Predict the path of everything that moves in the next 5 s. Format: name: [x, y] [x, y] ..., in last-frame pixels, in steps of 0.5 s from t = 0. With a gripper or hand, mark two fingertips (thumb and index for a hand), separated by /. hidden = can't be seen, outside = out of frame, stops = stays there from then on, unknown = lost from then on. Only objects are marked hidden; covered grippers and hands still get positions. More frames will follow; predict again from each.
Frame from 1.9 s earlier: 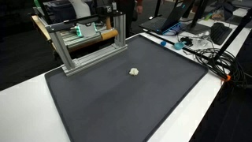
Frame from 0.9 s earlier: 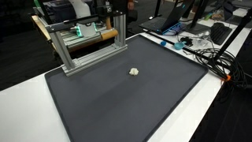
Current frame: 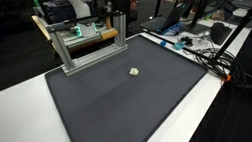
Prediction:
gripper: outside outside outside outside [99, 4]/[113, 3] [100, 7]/[113, 6] [101, 8]/[113, 6] [101, 8]/[113, 7] stops

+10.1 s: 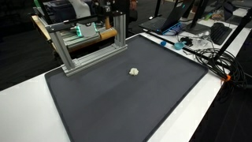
gripper: [100, 11]/[112, 9] [102, 11]/[110, 10] [100, 10]/[108, 9] [99, 10]/[108, 8] [100, 10]/[108, 8] [100, 10]/[109, 8] [98, 8]/[112, 6] [98, 7]/[112, 5] [99, 5]/[114, 4] [100, 4]/[115, 3] [98, 6]/[113, 5]

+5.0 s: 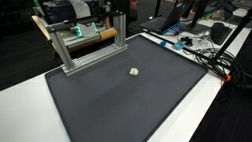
gripper: [98, 6]/[113, 5] [98, 7]/[112, 5] [99, 5]/[113, 4] [100, 7]/[113, 5] [101, 10]/[112, 9] [101, 11]/[111, 9] [101, 11]/[110, 9] [102, 11]/[110, 9] [102, 10]/[110, 9] [103, 8]/[110, 8] [104, 1]/[112, 1]

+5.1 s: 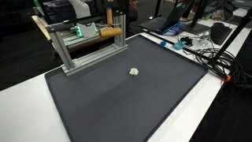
wooden roller with handle: [110, 25] [112, 27] [116, 30] [126, 40] [132, 53] [135, 58] [134, 61] [134, 63] [135, 63] [136, 65] [140, 70]
human hand: [131, 8]/[133, 10] [144, 13]/[146, 15] [154, 16]/[156, 17] stops
gripper: outside [106, 0]/[115, 0] [106, 0]/[115, 0] [121, 16]/[129, 15] [130, 35]/[136, 33] [133, 41]/[139, 39] [132, 47]/[138, 44] [132, 49]/[138, 46] [133, 49]/[139, 46] [135, 50]/[141, 47] [137, 56]/[143, 52]

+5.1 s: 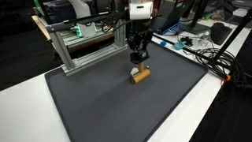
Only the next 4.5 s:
wooden roller with handle: [141, 71] [141, 66] [139, 64] [137, 63] [135, 62] [133, 61] [131, 60] [132, 56] [130, 57] [130, 63]
gripper: [137, 56]/[144, 53] [138, 52]/[145, 48] [135, 49]/[141, 46] [133, 49]/[139, 46] [132, 48]/[138, 45] [131, 48]/[137, 45] [129, 49]/[135, 46] [129, 39]/[136, 37] [128, 40]/[135, 38] [129, 50]/[136, 47]

